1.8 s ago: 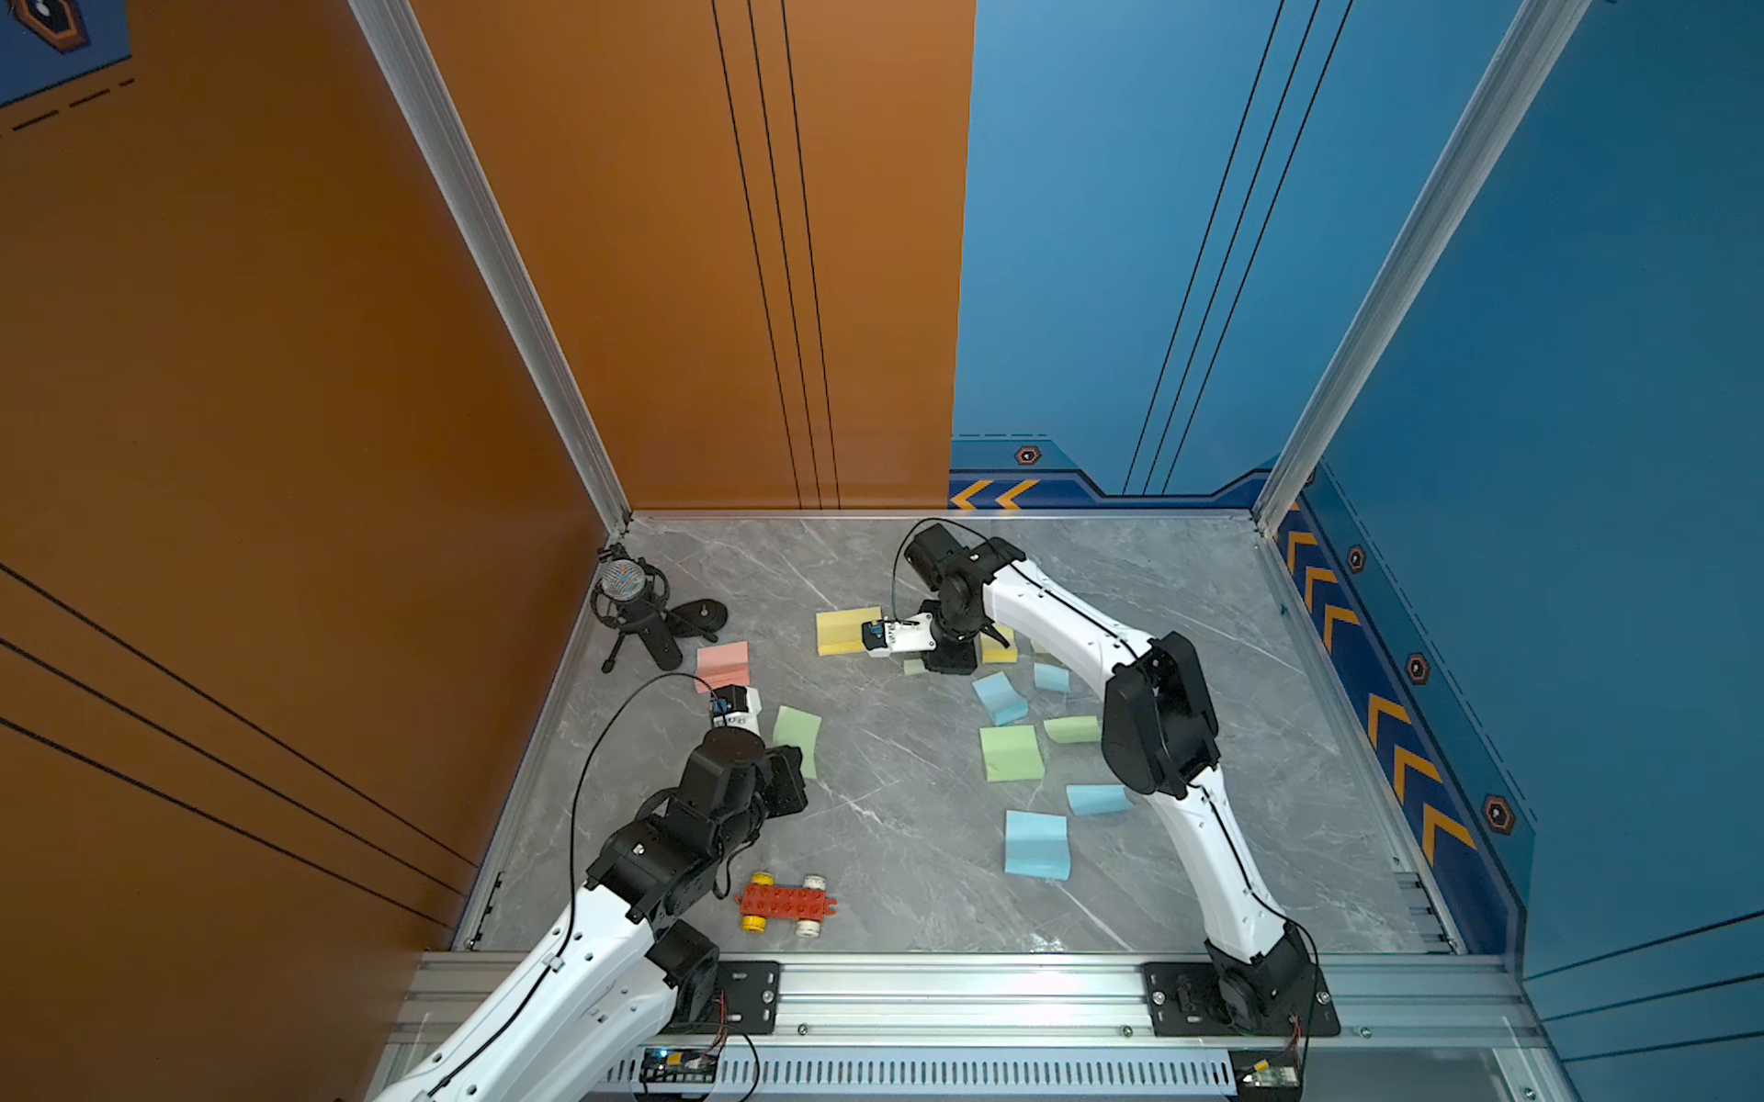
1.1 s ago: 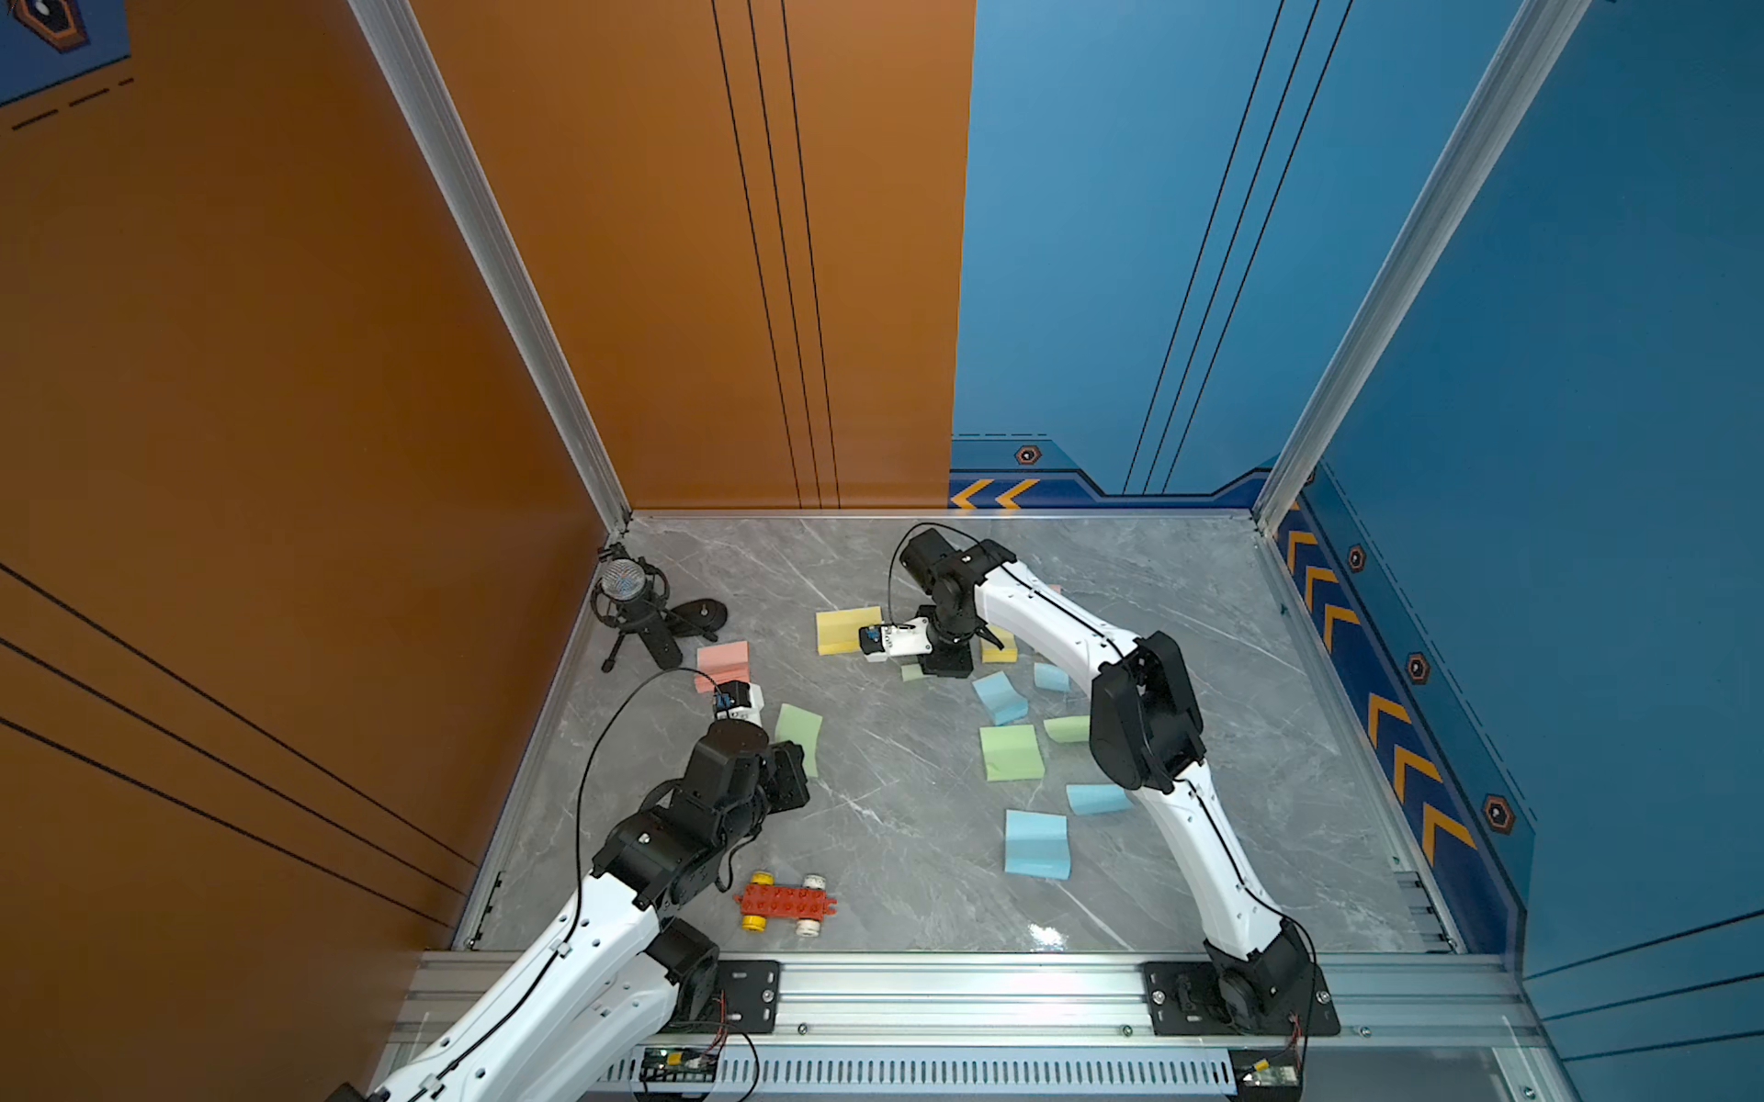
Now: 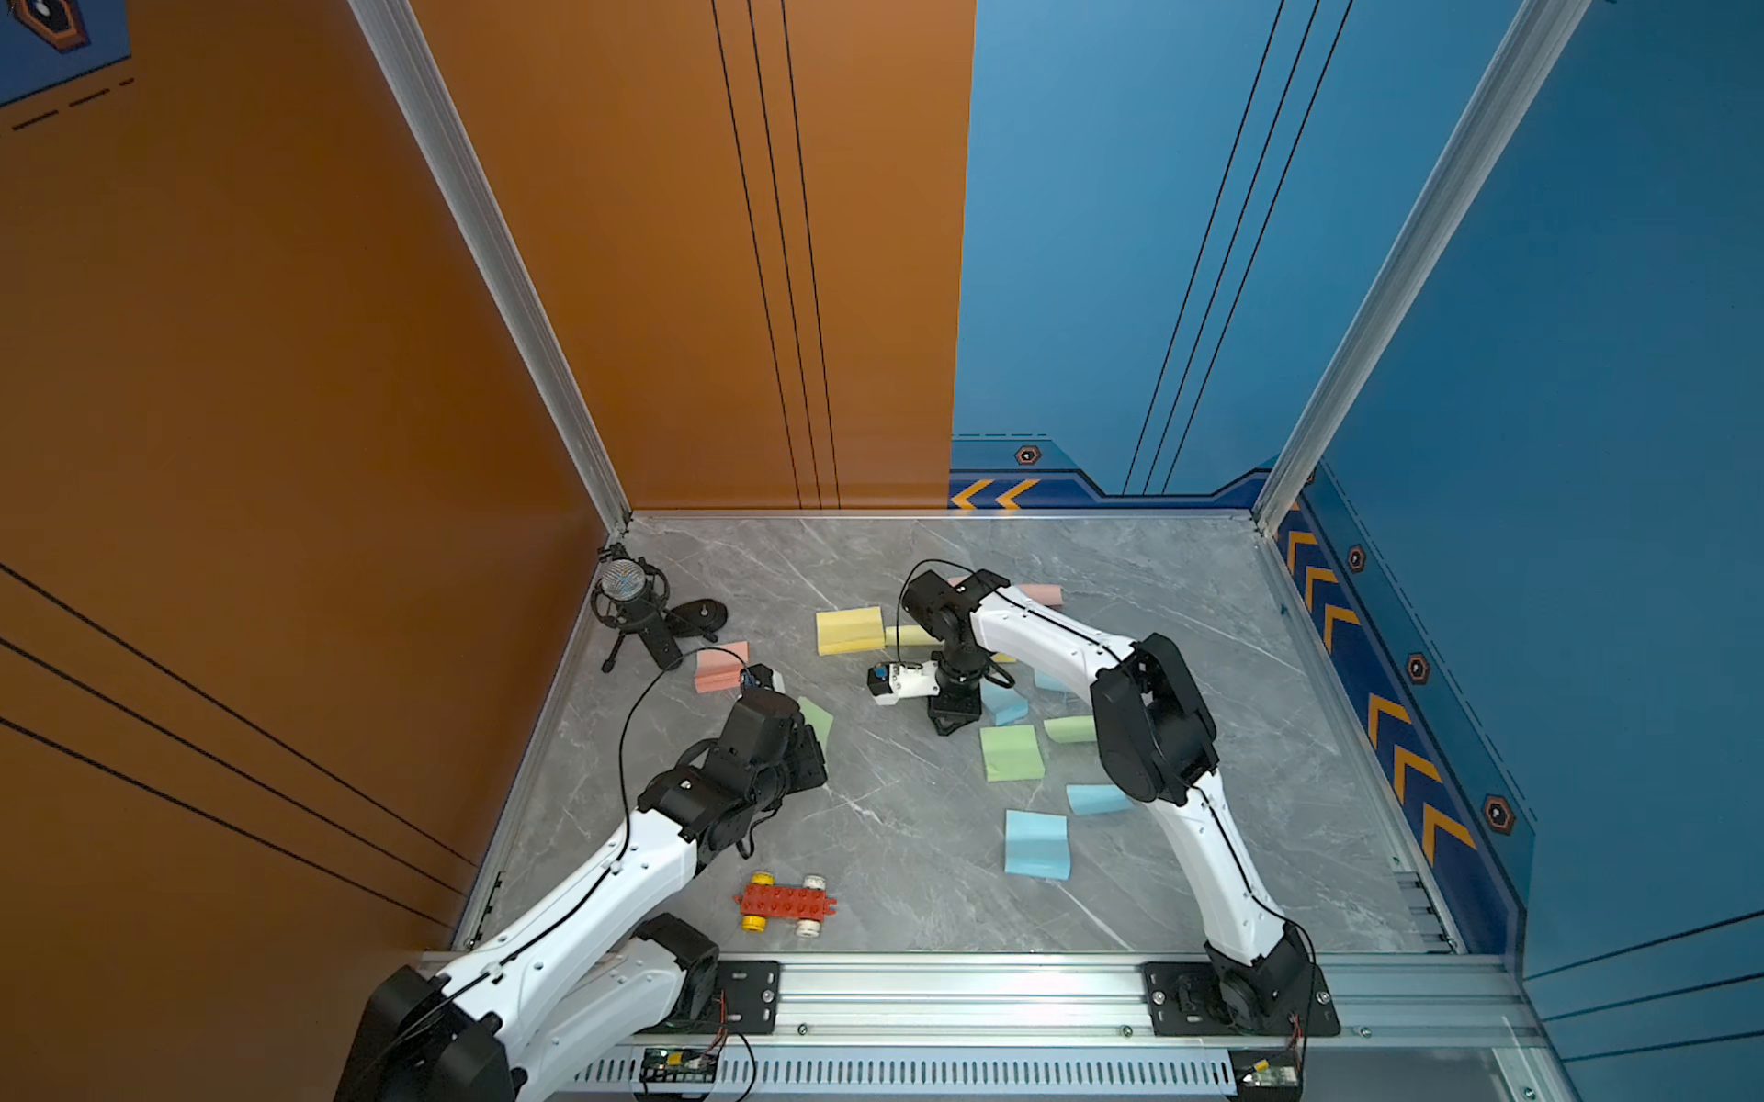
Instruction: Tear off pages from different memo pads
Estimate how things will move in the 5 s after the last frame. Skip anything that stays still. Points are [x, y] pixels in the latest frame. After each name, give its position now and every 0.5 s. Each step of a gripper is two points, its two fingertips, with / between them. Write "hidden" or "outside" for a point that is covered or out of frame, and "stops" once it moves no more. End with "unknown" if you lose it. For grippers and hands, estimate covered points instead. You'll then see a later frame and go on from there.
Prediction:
green memo pad: [808, 725] hidden [860, 672] stops
blue memo pad: hidden [747, 780] [747, 780] [747, 780] [747, 780] [824, 793] [885, 796] stops
blue memo page: hidden [747, 780] [747, 780] [747, 780] [747, 780] [824, 793] [885, 796] stops
robot's left gripper: [809, 746]/[814, 745] [846, 707]/[851, 705] [862, 681]/[876, 675] [773, 712]/[833, 686] [699, 765]/[751, 729] [787, 786]/[839, 766] [835, 782]/[884, 776] [804, 819]/[853, 810] stops
robot's right gripper: [943, 733]/[943, 717] [959, 714]/[969, 684] [956, 739]/[976, 703] [974, 735]/[1010, 691] [975, 725]/[1013, 686] [974, 726]/[1013, 687] [1004, 725]/[1046, 703] [1007, 738]/[1050, 716] [1008, 744]/[1051, 722] [1005, 750]/[1048, 727] [985, 758]/[1026, 733]

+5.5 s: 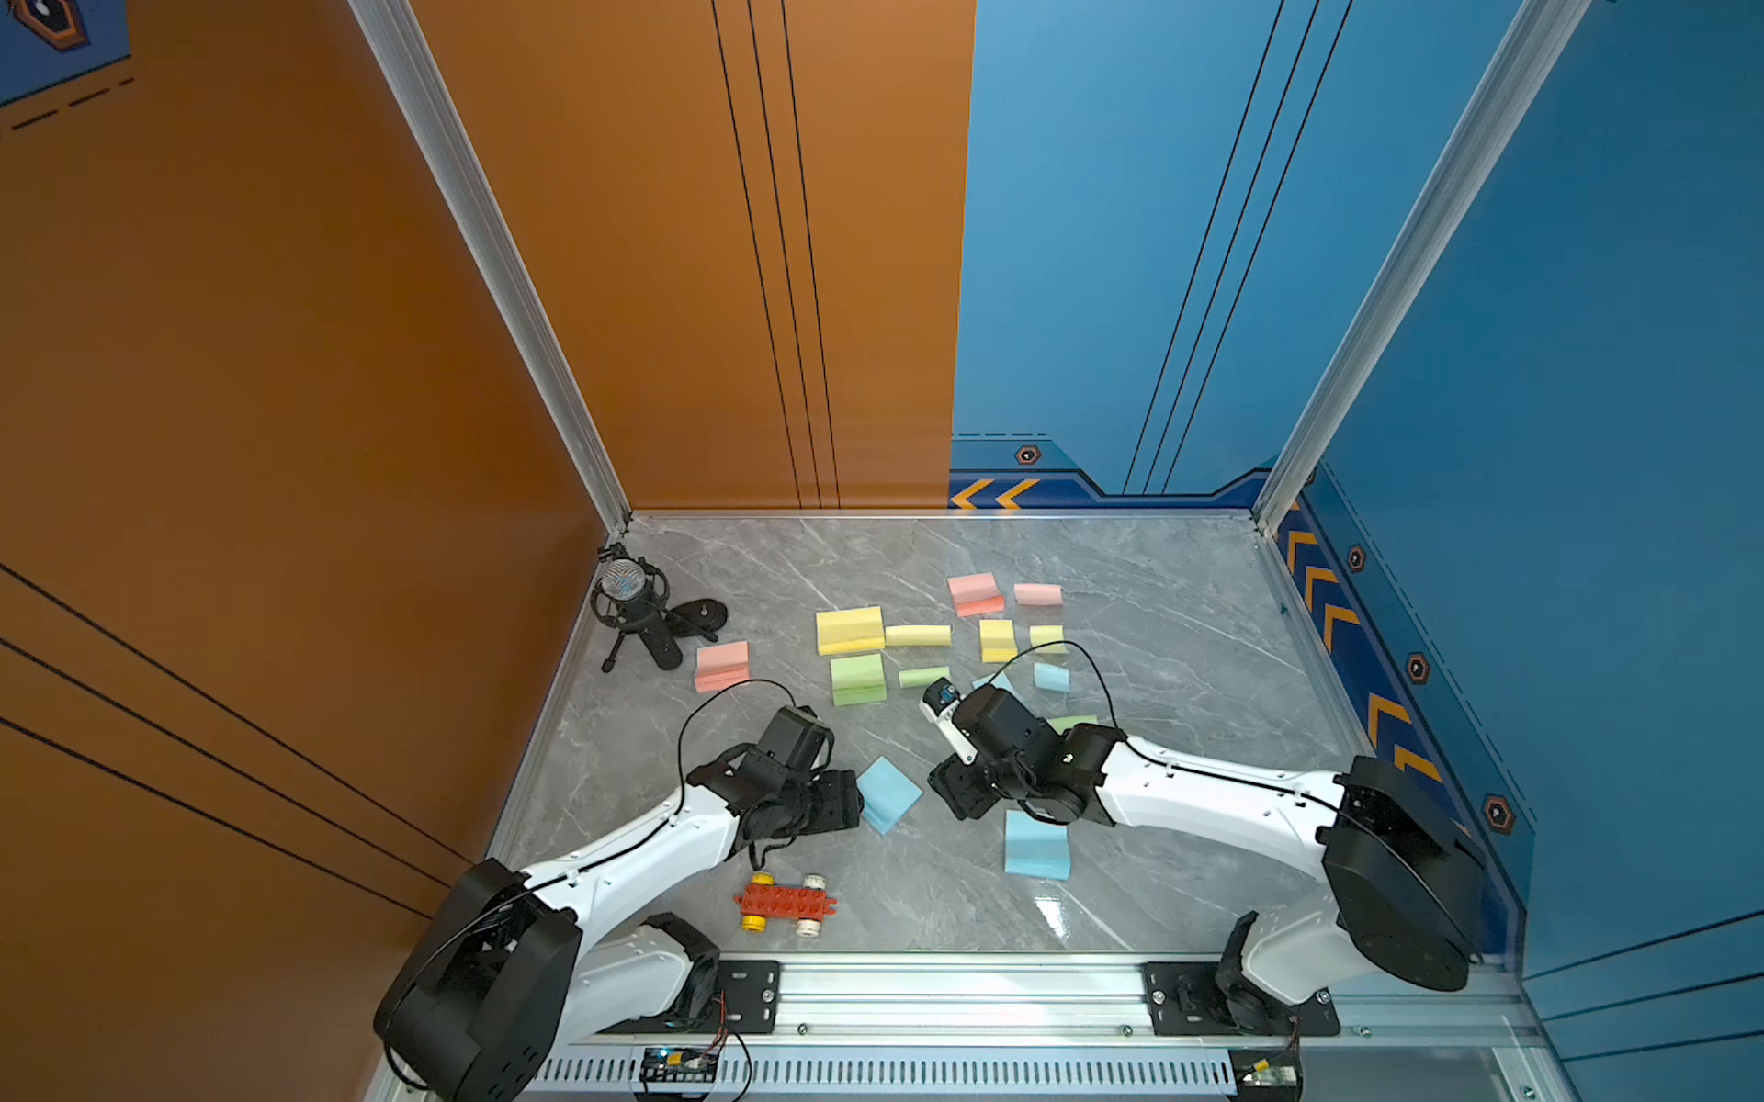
blue memo pad: [885, 796] [885, 796] [885, 796] [885, 796] [885, 796] [883, 774] [880, 750] [883, 753] [891, 768] [860, 759] [824, 747]
blue memo page: [885, 796] [885, 796] [885, 796] [885, 796] [885, 796] [883, 774] [880, 750] [885, 749] [902, 751] [926, 714] hidden
robot's left gripper: [815, 812]/[862, 804] [818, 807]/[865, 800] [822, 800]/[869, 794] [822, 800]/[870, 794] [814, 804]/[862, 799] [800, 790]/[848, 782] [809, 772]/[856, 766] [870, 769]/[909, 785] [894, 776]/[897, 778] [851, 770]/[855, 771] [823, 761]/[827, 759]
robot's right gripper: [932, 781]/[967, 750] [897, 800]/[925, 776] [879, 804]/[907, 781] [877, 803]/[901, 782] [887, 790]/[889, 788] [893, 766]/[894, 766] [904, 723]/[905, 722] [909, 743]/[909, 742] [922, 758]/[922, 757] [949, 722]/[949, 721] [949, 716]/[949, 715]

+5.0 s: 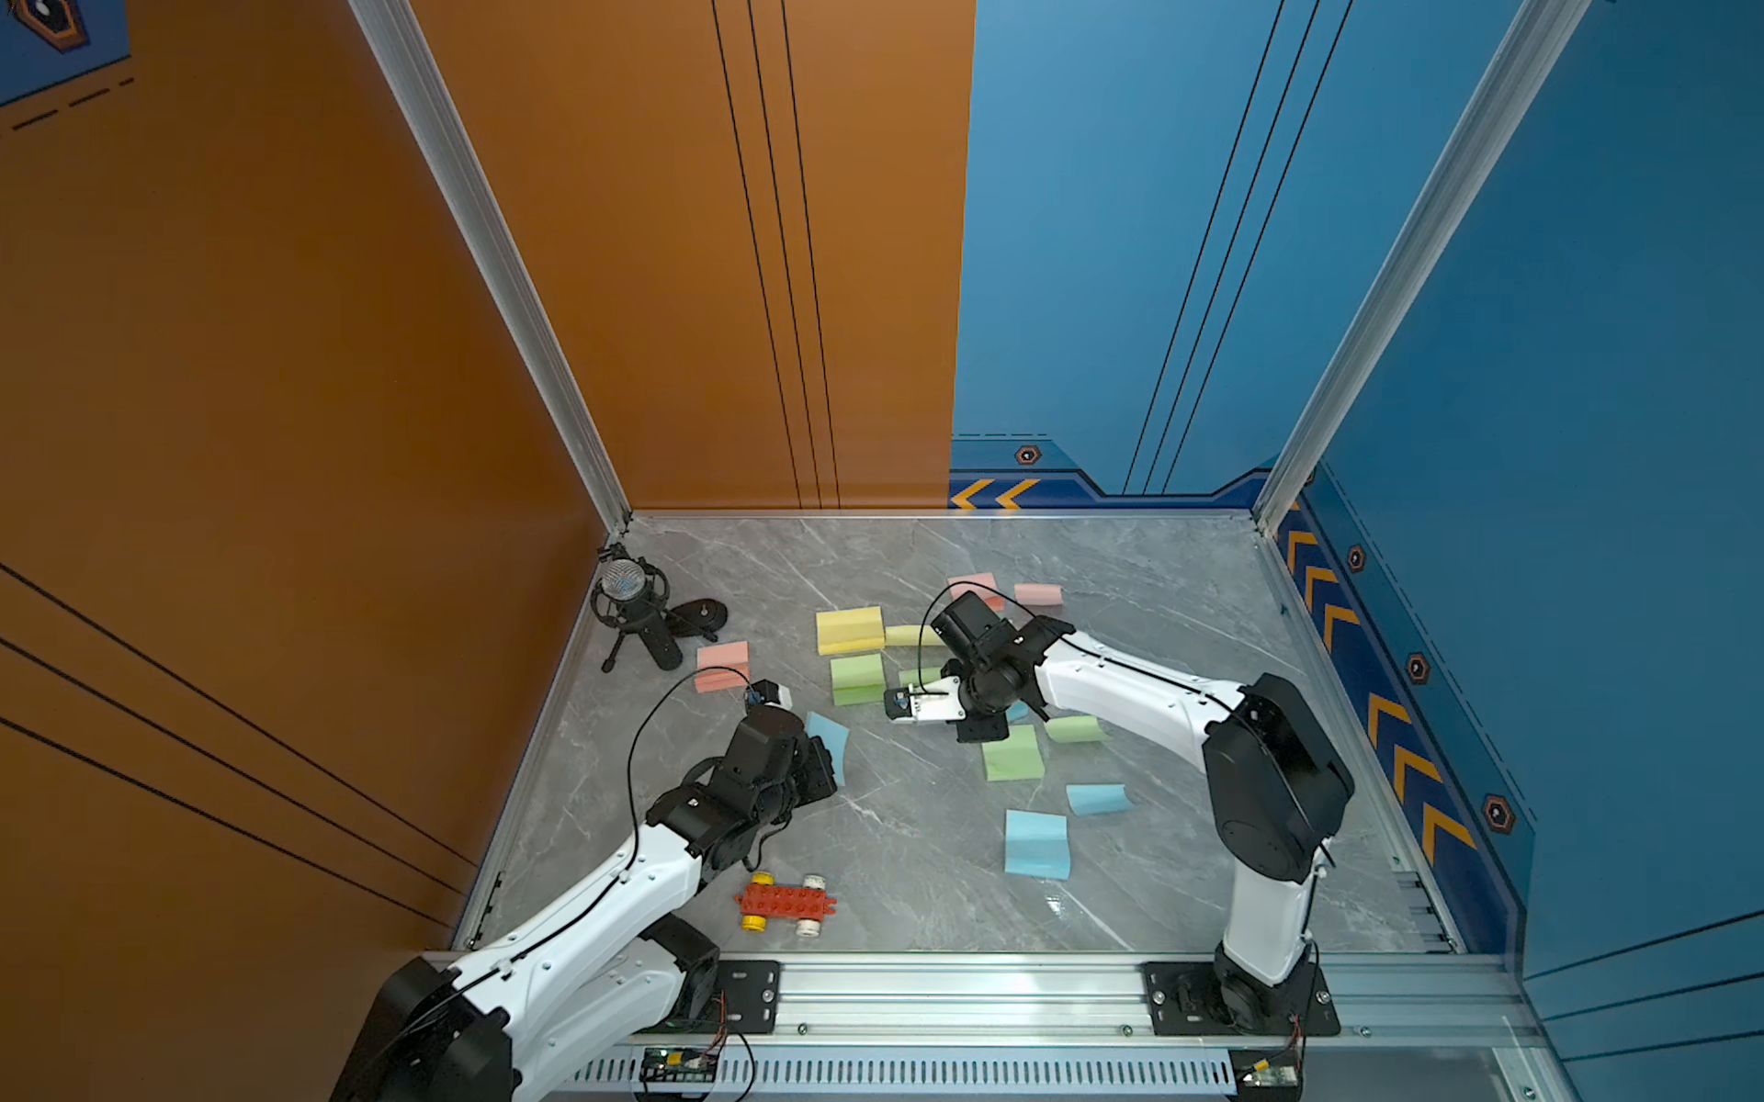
blue memo pad: [821, 747] [849, 744] [859, 744] [864, 744] [868, 744] stops
pink memo pad: [722, 667] [722, 667] hidden hidden hidden [723, 668] [746, 698] [777, 741] hidden hidden [860, 838]
pink memo page: [722, 667] [722, 667] hidden hidden hidden [723, 668] [746, 698] [777, 741] hidden hidden [860, 838]
robot's left gripper: [826, 759]/[830, 757] [857, 751]/[860, 749] [871, 745]/[877, 742] [801, 742]/[862, 721] [709, 652]/[771, 630] [691, 673]/[749, 653] [718, 688]/[763, 670] [766, 787]/[817, 777] [823, 843]/[878, 848] [811, 850]/[874, 854] [801, 858]/[859, 860]
robot's right gripper: [950, 720]/[950, 719] [947, 734]/[947, 733] [957, 775]/[953, 754] [969, 713]/[998, 640] [1008, 674]/[1071, 636] [1005, 708]/[1062, 668] [1014, 704]/[1072, 665] [1027, 715]/[1085, 680] [1036, 727]/[1096, 696] [1015, 753]/[1072, 714] [999, 762]/[1056, 718]

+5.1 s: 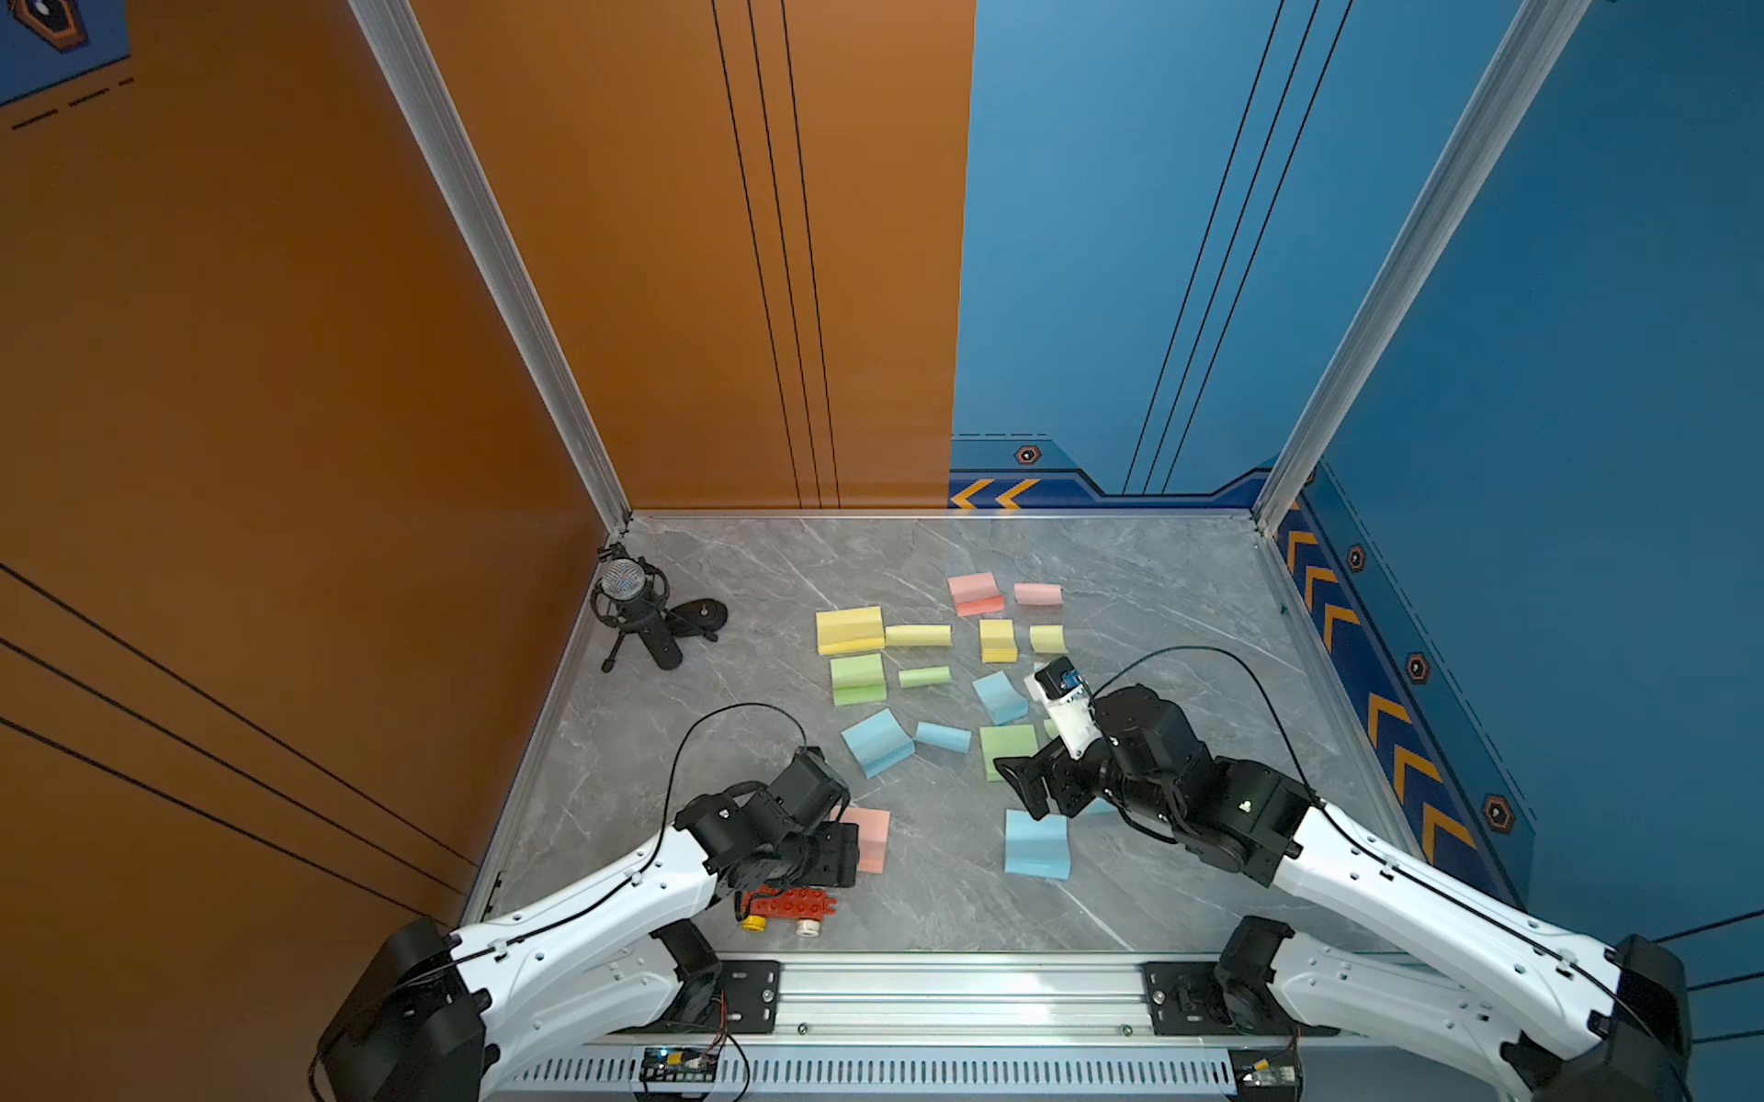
robot's right gripper: [997, 763]/[1053, 719] [972, 782]/[1025, 731] [954, 789]/[1005, 734] [951, 794]/[1002, 739] [948, 800]/[998, 743] [923, 797]/[976, 743] [905, 765]/[944, 737] [870, 828]/[901, 796] [863, 833]/[893, 802] [862, 835]/[892, 804] [860, 857]/[890, 823]

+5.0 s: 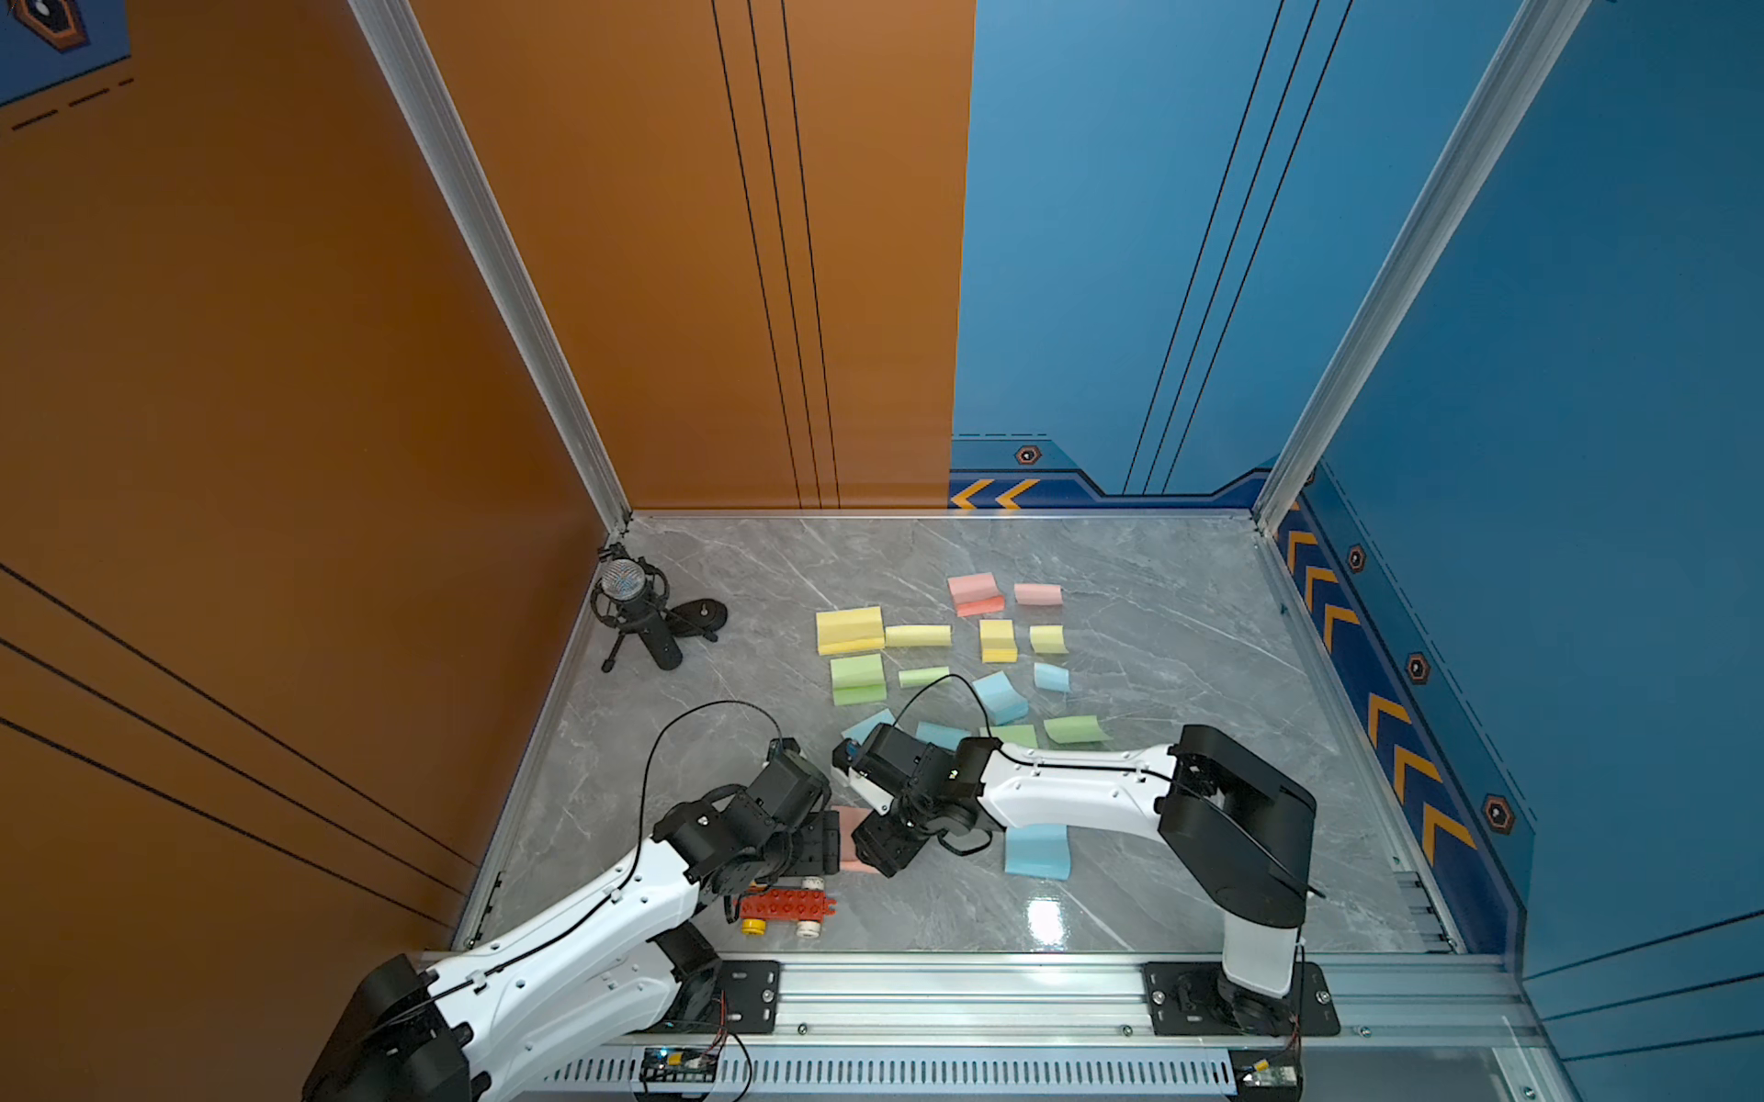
pink memo pad: [857, 838] [855, 834] [853, 830] [853, 825] [857, 819] [860, 815] [860, 815] [860, 815] [863, 812] [880, 795] [894, 785]
pink memo page: [857, 838] [855, 834] [853, 830] [853, 825] [857, 819] [860, 815] [860, 815] [860, 815] [864, 811] [882, 788] [902, 768]
robot's left gripper: [781, 843]/[837, 841] [777, 838]/[833, 833] [776, 836]/[832, 831] [776, 837]/[832, 832] [777, 838]/[833, 833] [779, 842]/[837, 838] [776, 829]/[833, 823] [774, 827]/[833, 821] [775, 823]/[832, 815] [818, 797]/[868, 793] [877, 781]/[910, 793]
robot's right gripper: [860, 857]/[890, 823] [857, 849]/[882, 819] [852, 843]/[879, 812] [857, 836]/[883, 806] [857, 815]/[885, 786] [858, 811]/[886, 782] [856, 814]/[884, 786] [855, 818]/[874, 800] [861, 816]/[861, 815] [888, 751]/[889, 750] [914, 790]/[914, 789]

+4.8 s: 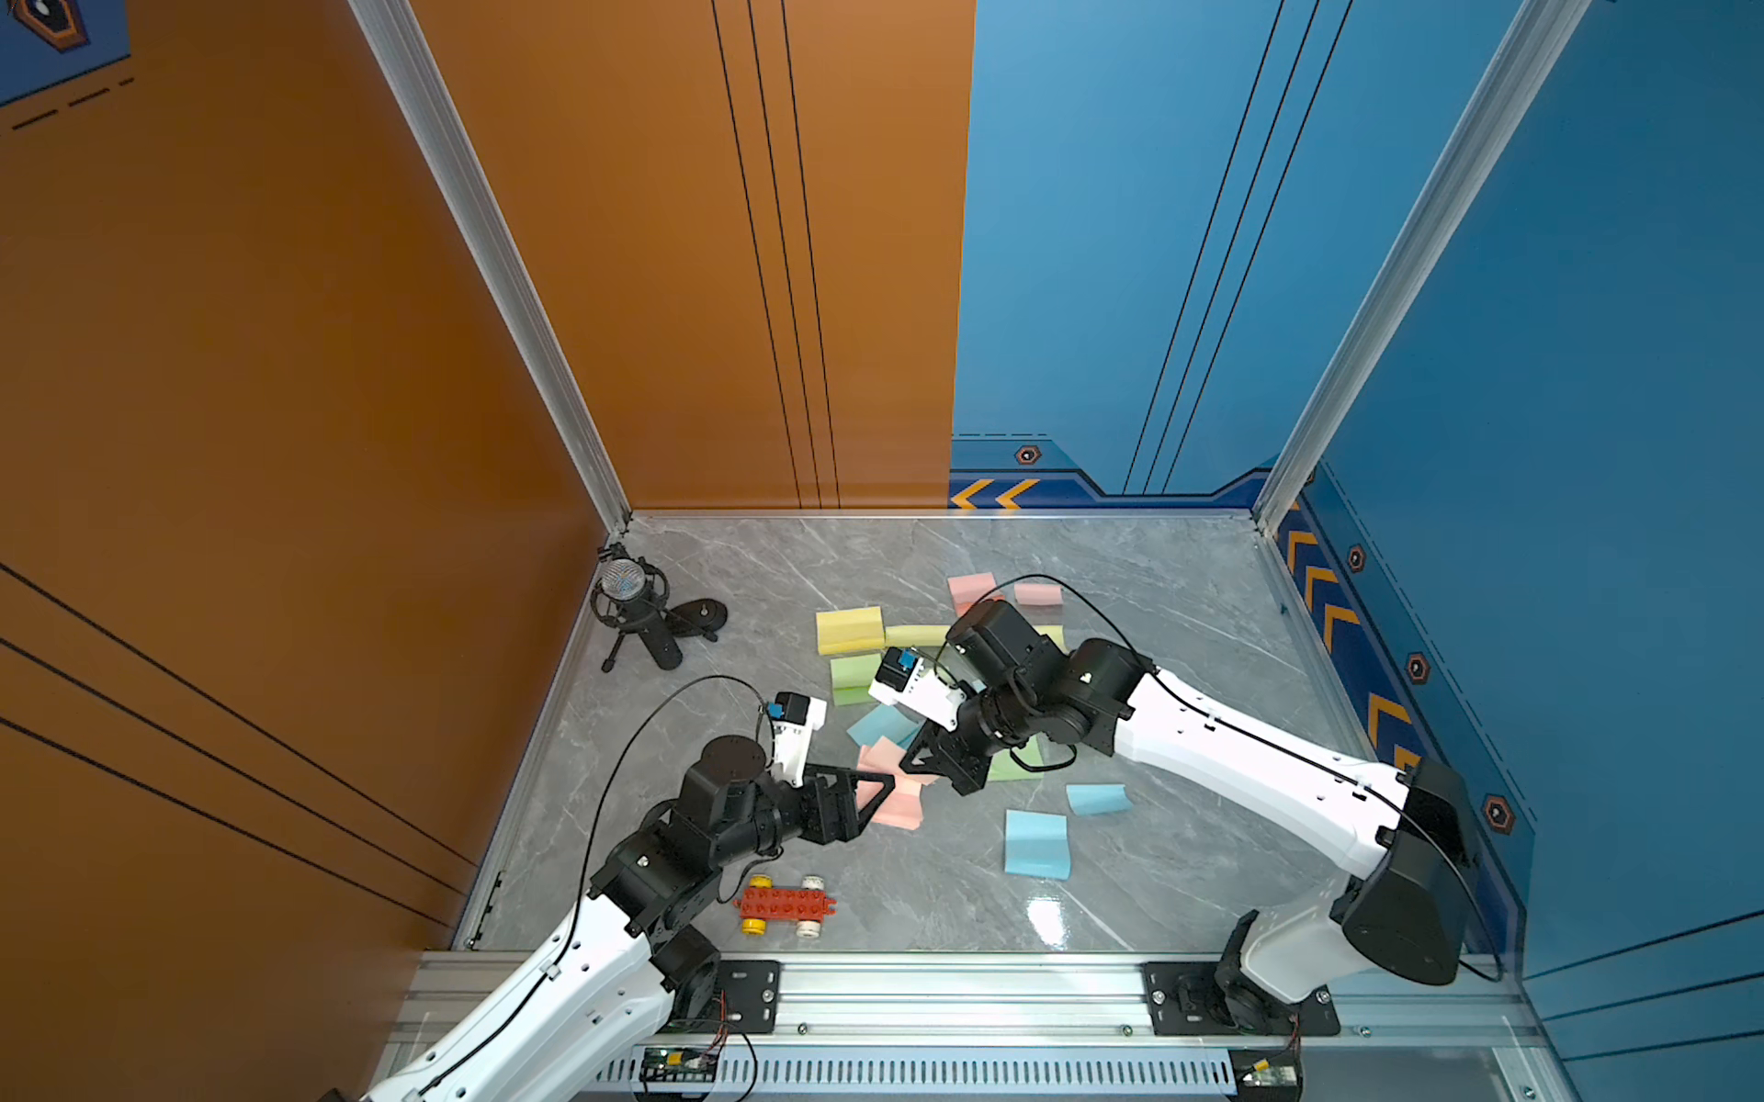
blue memo pad: [882, 733] [882, 733] [882, 733] [882, 733] [882, 733] [882, 733] [882, 733] [882, 733] [865, 743] [838, 759] [835, 760]
pink memo pad: [890, 785] [899, 785] [908, 785] [910, 788] [882, 804] [869, 812] stops
pink memo page: [893, 774] [916, 759] [939, 744] [956, 733] hidden hidden [954, 807] stops
robot's left gripper: [854, 777]/[894, 784] [903, 797]/[929, 816] [932, 826]/[933, 828] [894, 813]/[898, 813] [878, 825]/[881, 824] [841, 833]/[879, 822] [807, 802]/[849, 792] [780, 774]/[824, 764] [779, 776]/[823, 766] [774, 778]/[821, 768] [716, 700]/[787, 683]
robot's right gripper: [904, 769]/[904, 768] [924, 793]/[924, 792] [948, 783]/[949, 782] [977, 737]/[977, 736] [956, 801]/[955, 800] [958, 831]/[955, 807] [918, 745]/[930, 723] [884, 735]/[913, 720] [870, 723]/[904, 712] [834, 762]/[870, 748] [1072, 611]/[1144, 614]

